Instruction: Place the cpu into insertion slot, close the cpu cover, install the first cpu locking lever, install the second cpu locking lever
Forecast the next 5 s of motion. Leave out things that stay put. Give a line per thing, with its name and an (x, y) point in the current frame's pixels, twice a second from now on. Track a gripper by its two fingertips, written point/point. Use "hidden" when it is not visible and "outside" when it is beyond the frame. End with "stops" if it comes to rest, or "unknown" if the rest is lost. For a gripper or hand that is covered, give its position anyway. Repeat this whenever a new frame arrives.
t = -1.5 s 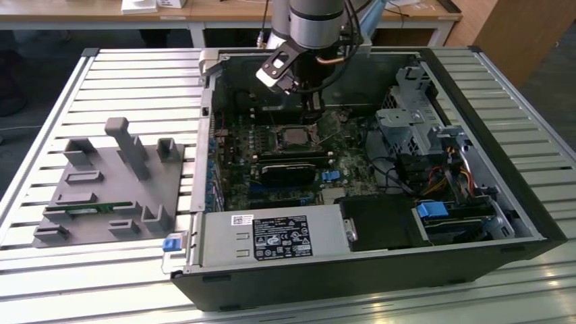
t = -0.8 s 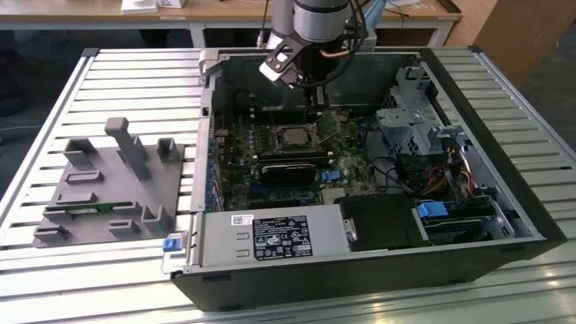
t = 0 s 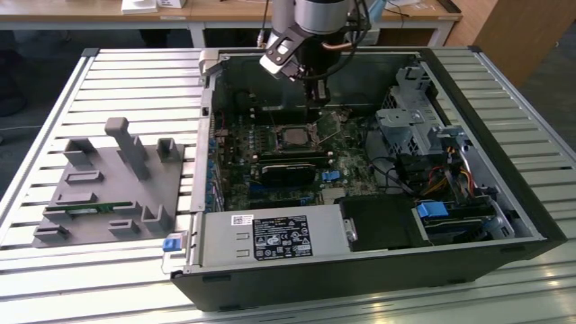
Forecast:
gripper: (311, 121)/(311, 121) (314, 121)/(314, 121) (315, 121)/(315, 121) (317, 121)/(317, 120) (321, 121)/(321, 121) (324, 122)/(324, 121) (325, 123)/(325, 122) (325, 123)/(325, 123) (326, 124)/(326, 124) (328, 124)/(328, 124) (332, 124)/(332, 123)

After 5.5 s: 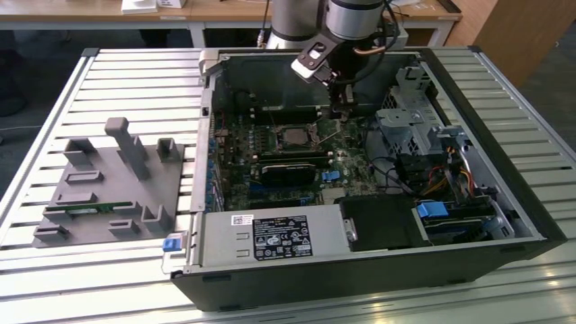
gripper: (333, 124)/(333, 123) (335, 123)/(335, 123) (336, 123)/(336, 123) (338, 123)/(338, 123) (339, 123)/(339, 123) (342, 123)/(342, 123) stops

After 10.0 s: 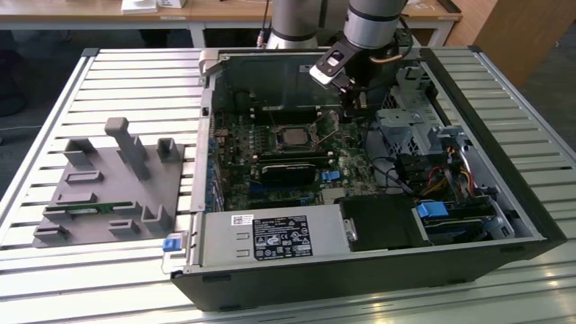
metal CPU socket cover: (327, 127) (326, 126) (324, 125) (322, 124) (321, 123) (319, 123) (318, 122) (315, 122) (313, 122) (309, 122) (296, 135)
gripper: (343, 127)/(343, 127) (340, 127)/(340, 127) (338, 128)/(338, 127) (335, 128)/(335, 128) (333, 128)/(333, 128) (330, 128)/(330, 128) (328, 128)/(328, 128) (325, 128)/(325, 128) (322, 129)/(322, 129) stops

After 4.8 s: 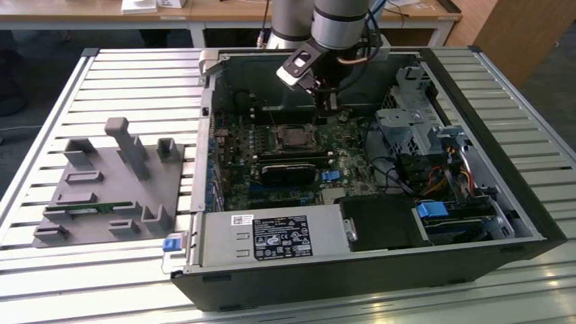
gripper: (319, 129)/(319, 129) (318, 130)/(318, 130) (315, 130)/(315, 130) (311, 131)/(311, 130) (306, 131)/(306, 131) (303, 131)/(303, 131) stops

